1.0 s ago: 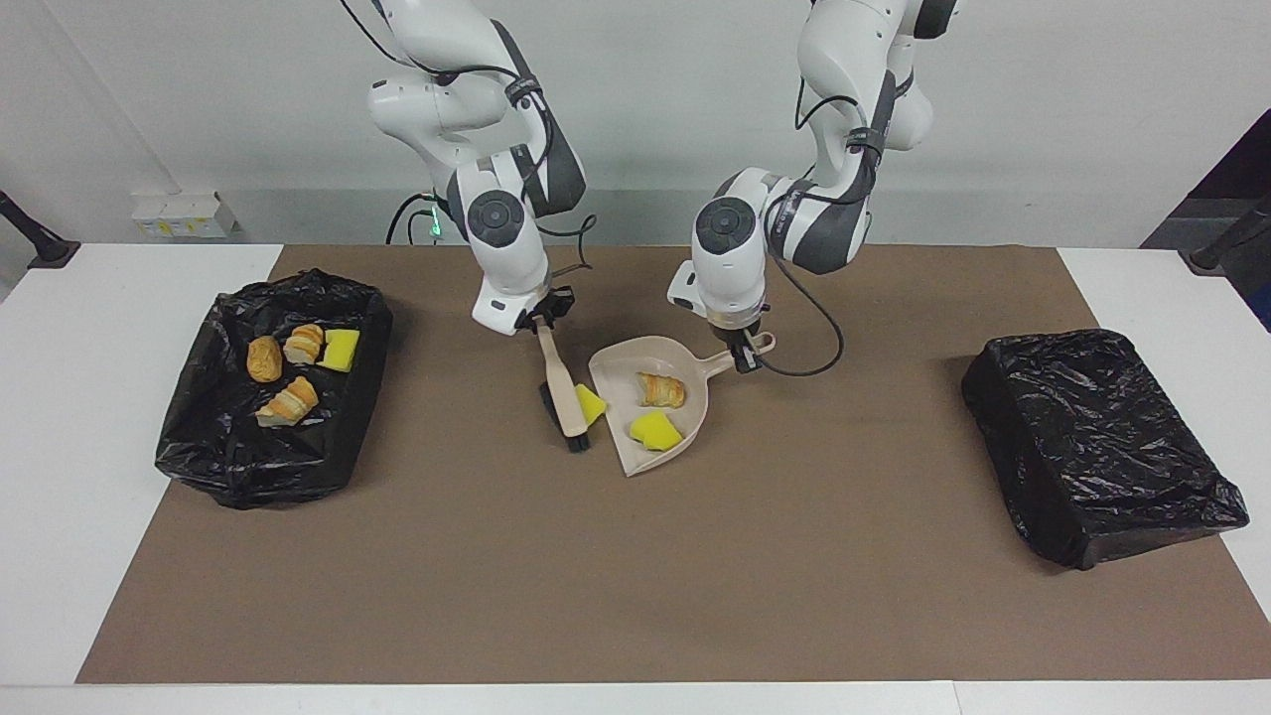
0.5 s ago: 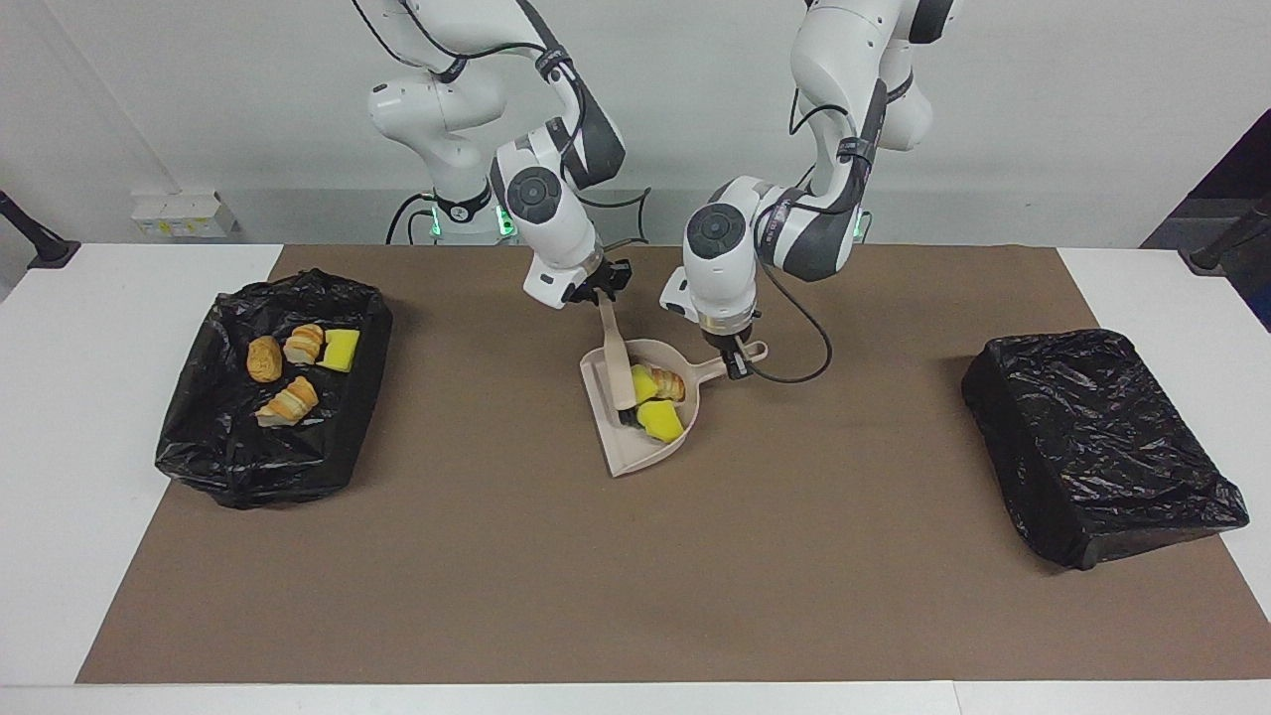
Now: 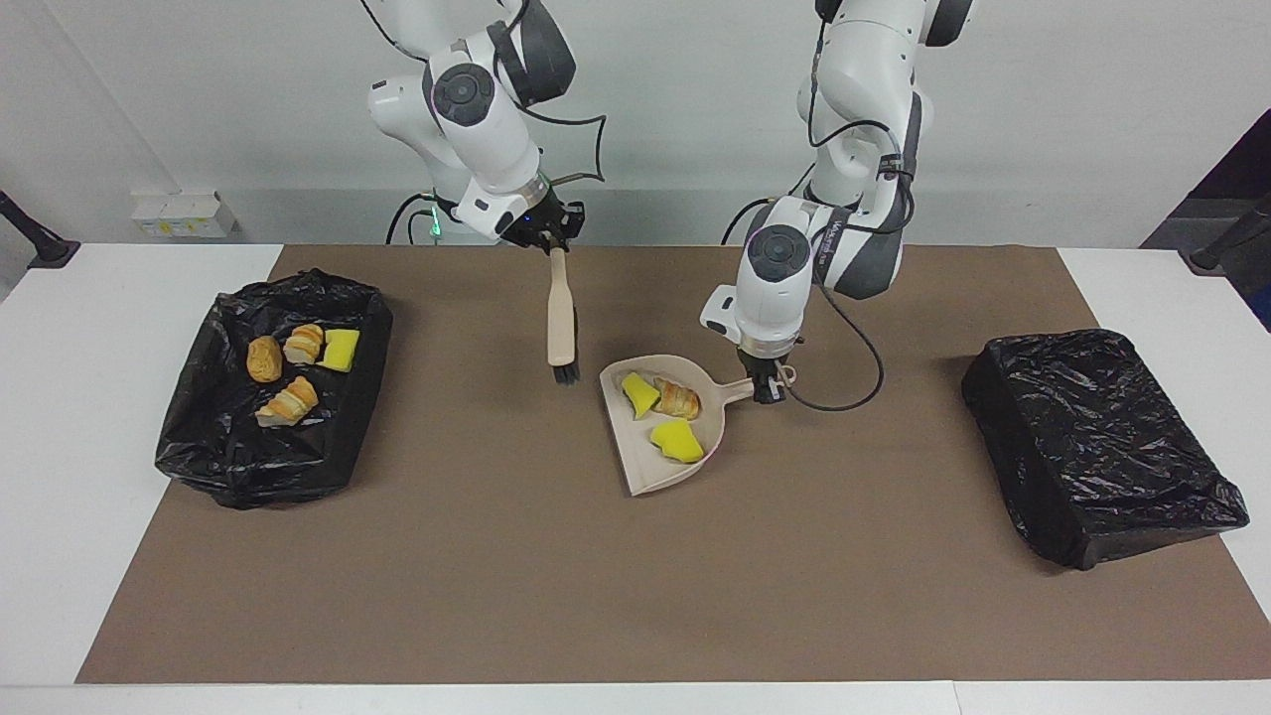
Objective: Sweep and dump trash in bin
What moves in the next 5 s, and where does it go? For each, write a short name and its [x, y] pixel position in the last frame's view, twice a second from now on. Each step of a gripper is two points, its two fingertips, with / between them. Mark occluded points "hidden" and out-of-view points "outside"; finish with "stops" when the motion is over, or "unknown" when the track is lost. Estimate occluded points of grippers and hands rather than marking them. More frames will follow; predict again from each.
beige hand brush: [562, 316] [549, 285] [557, 280] [589, 283] [640, 296] [657, 310] stops
beige dustpan: [667, 417] [677, 417] [719, 415] [792, 406] [918, 393] [1042, 379] [1071, 383] [1176, 408] [1205, 396] [1195, 377] [1095, 383]
small yellow sponge piece: [639, 393] [649, 393] [693, 388] [762, 375] [883, 361] [1000, 350] [1025, 356] [1103, 392] [1045, 425] stops
large yellow sponge piece: [677, 441] [685, 443] [729, 441] [804, 432] [936, 419] [1062, 405] [1091, 410] [1175, 440] [1100, 481] stops
toy croissant: [675, 399] [685, 399] [728, 397] [797, 386] [920, 371] [1040, 360] [1068, 363] [1153, 393] [1076, 433] stops
robot's left gripper: [752, 385]/[759, 400] [765, 389]/[771, 405] [813, 385]/[820, 401] [917, 371]/[926, 388] [1035, 353]/[1047, 370] [1143, 339]/[1156, 356] [1240, 359]/[1255, 376] outside outside outside [1161, 314]/[1178, 331]
robot's right gripper: [551, 251]/[565, 249] [532, 219]/[546, 217] [543, 215]/[557, 213] [588, 223]/[601, 221] [633, 239]/[646, 238] [643, 253]/[656, 252] [642, 263]/[657, 262] [618, 277]/[664, 273] [517, 327]/[574, 327] [400, 289]/[468, 292] [331, 212]/[404, 221]

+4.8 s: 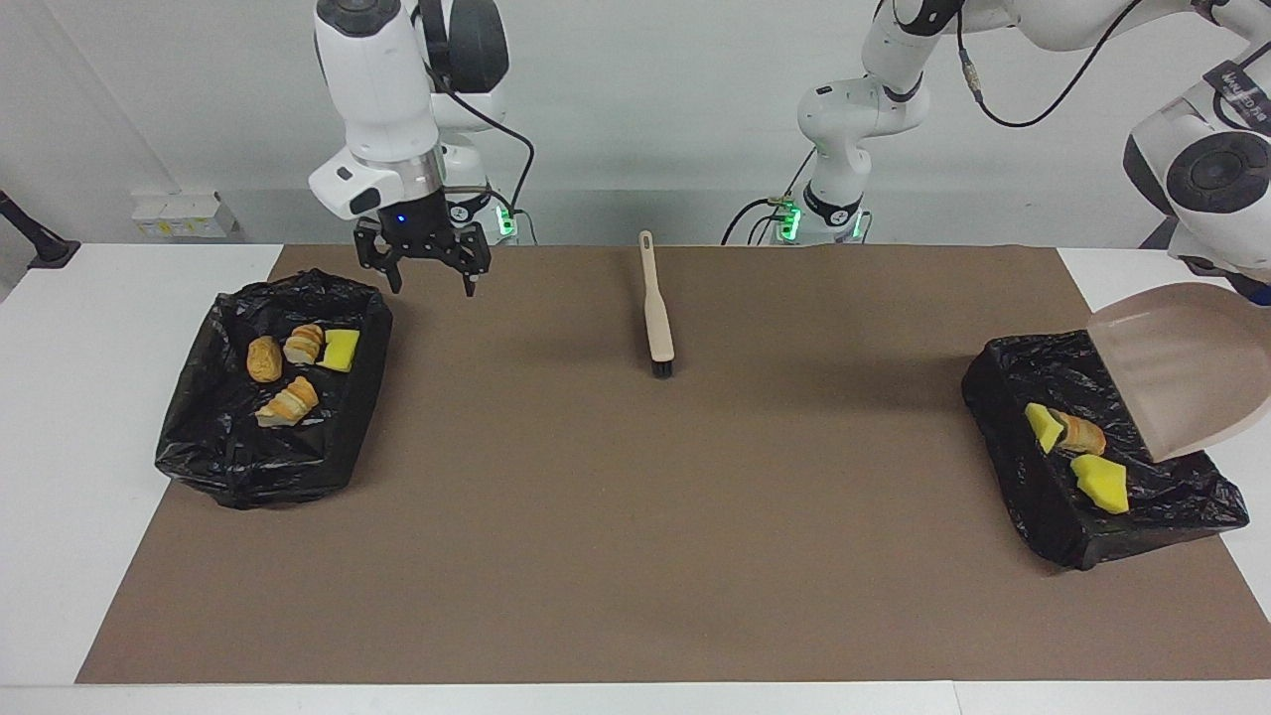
beige dustpan: [1190, 365] [970, 406] [873, 426] [748, 485] [707, 511] stops
robot's left gripper: [1235, 307]/[1251, 326] [1045, 329]/[1062, 344] [869, 343]/[888, 353] [753, 384]/[772, 389] [686, 417]/[704, 417] [670, 413]/[699, 410] [712, 403]/[769, 394] [813, 382]/[874, 380] [934, 334]/[1000, 342] [959, 281]/[1030, 290] [970, 273]/[1041, 282]
robot's right gripper: [360, 241]/[431, 247] [289, 180]/[363, 189] [249, 186]/[317, 197] [259, 195]/[327, 205] stops

